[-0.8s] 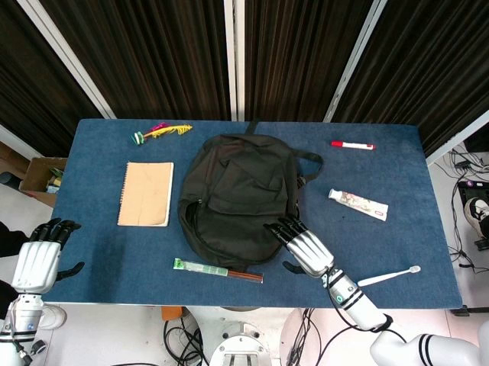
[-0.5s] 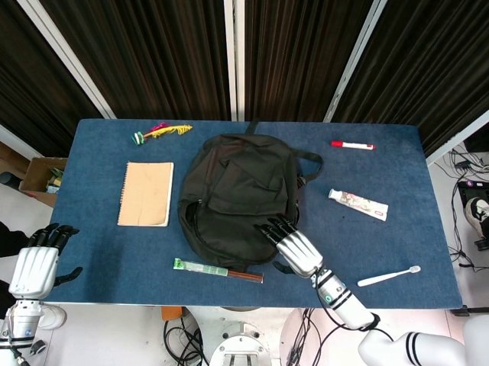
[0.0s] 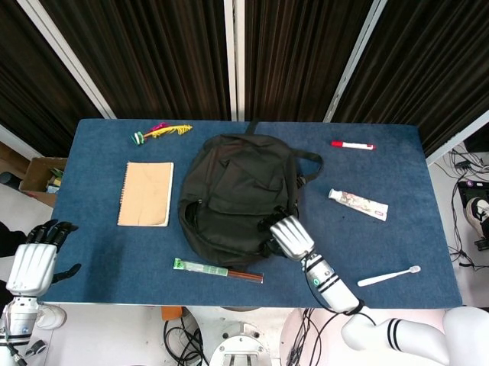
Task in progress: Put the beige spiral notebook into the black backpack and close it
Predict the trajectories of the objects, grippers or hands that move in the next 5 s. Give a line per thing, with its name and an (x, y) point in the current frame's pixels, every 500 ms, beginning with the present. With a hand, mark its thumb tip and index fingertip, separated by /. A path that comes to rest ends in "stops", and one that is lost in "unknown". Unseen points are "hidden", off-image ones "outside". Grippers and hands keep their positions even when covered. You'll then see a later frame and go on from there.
beige spiral notebook: (146, 194) (146, 194) (146, 194) (146, 194) (146, 194) (153, 193) (165, 191) (174, 188) (176, 185) (176, 186) (171, 187)
black backpack: (240, 200) (245, 200) (247, 200) (247, 201) (248, 200) (248, 200) (251, 199) stops
left robot hand: (80, 265)/(77, 227) (91, 255)/(91, 217) (101, 236)/(106, 201) (103, 216)/(109, 182) (112, 209)/(120, 175) (128, 208)/(136, 174) (143, 210)/(151, 176) (152, 207)/(159, 176) (157, 204)/(162, 181) (158, 203)/(161, 186) (155, 202)/(156, 190)
right robot hand: (264, 246)/(259, 226) (281, 211)/(278, 194) (283, 192)/(279, 173) (285, 187)/(279, 168) (284, 189)/(279, 169) (284, 190)/(280, 170) (287, 190)/(283, 169) (290, 189)/(285, 169) stops

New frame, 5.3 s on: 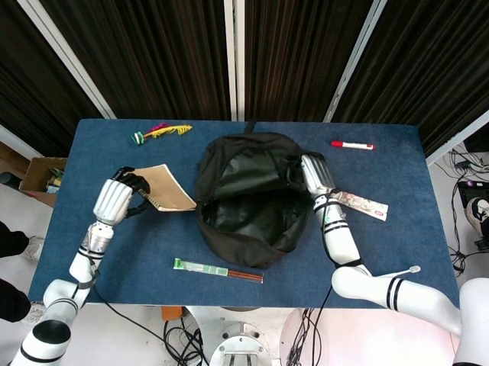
beige spiral notebook: (162, 188) (144, 185) (173, 201) (218, 207) (231, 216) (237, 214) (242, 219) (244, 219) (240, 206) (237, 204) (235, 205)
left robot hand: (149, 200)/(149, 191) (138, 197)/(131, 191) (154, 223)/(156, 215) (203, 226)/(208, 221) (225, 239)/(229, 234) (236, 240)/(241, 234) (249, 243)/(254, 237) (252, 239)/(257, 233) (244, 218)/(248, 211) (222, 215)/(228, 205) (172, 217)/(177, 198)
right robot hand: (289, 183)/(286, 162) (282, 180)/(280, 158) (275, 176)/(274, 155) (270, 174)/(269, 153) (268, 173)/(267, 153) (263, 175)/(262, 154) (260, 177)/(259, 154) (258, 179)/(257, 156) (257, 182)/(256, 159) (261, 181)/(260, 158) (265, 194)/(261, 170)

